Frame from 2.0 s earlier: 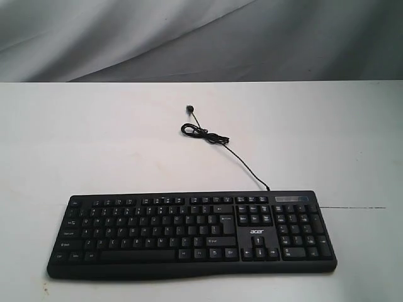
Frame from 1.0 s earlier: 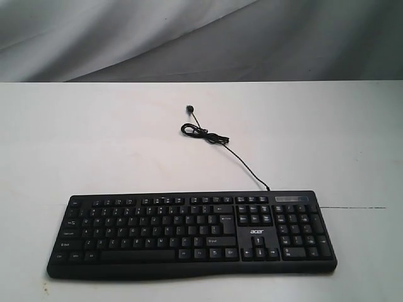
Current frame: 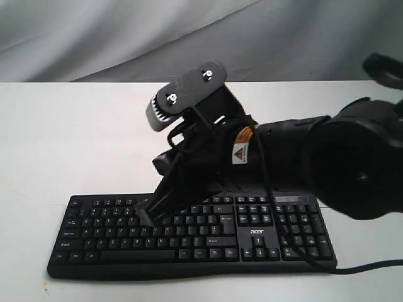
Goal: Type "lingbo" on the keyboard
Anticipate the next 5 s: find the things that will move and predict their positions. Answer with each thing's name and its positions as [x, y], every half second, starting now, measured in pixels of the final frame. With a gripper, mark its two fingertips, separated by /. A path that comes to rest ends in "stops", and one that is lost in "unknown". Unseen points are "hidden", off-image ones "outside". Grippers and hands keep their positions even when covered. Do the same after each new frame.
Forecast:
robot's right gripper: [159, 163]/[159, 163] [157, 191]/[157, 191] [173, 223]/[173, 223] [167, 212]/[167, 212] [172, 224]/[172, 224] [173, 226]/[173, 226] [174, 229]/[174, 229] [170, 215]/[170, 215] [161, 214]/[161, 214] [160, 214]/[160, 214] [161, 217]/[161, 217]

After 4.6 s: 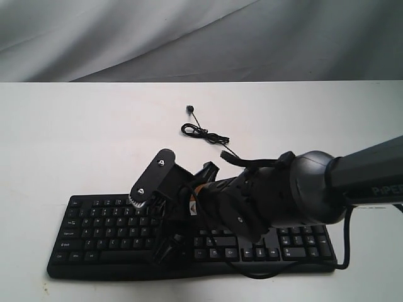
robot's right gripper: [160, 214]/[160, 214] [161, 216]/[161, 216] [151, 213]/[151, 213] [139, 237]/[139, 237] [140, 238]/[140, 238] [142, 238]/[142, 238] [142, 238]/[142, 238] [124, 211]/[124, 211] [127, 220]/[127, 220] [125, 230]/[125, 230] [123, 226]/[123, 226]

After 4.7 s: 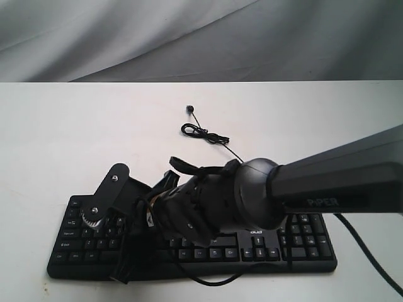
robot's right gripper: [126, 230]/[126, 230] [120, 217]/[120, 217] [131, 227]/[131, 227] [127, 235]/[127, 235] [129, 239]/[129, 239] [128, 238]/[128, 238] [163, 210]/[163, 210] [173, 208]/[173, 208] stops

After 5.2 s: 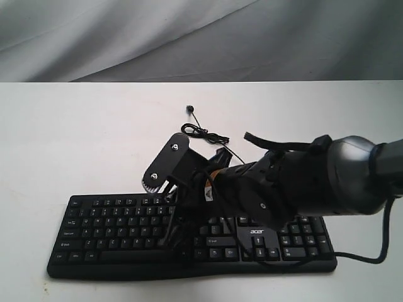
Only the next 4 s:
robot's right gripper: [171, 200]/[171, 200] [194, 182]/[194, 182] [273, 173]/[273, 173] [280, 190]/[280, 190] [366, 151]/[366, 151] outside outside outside outside

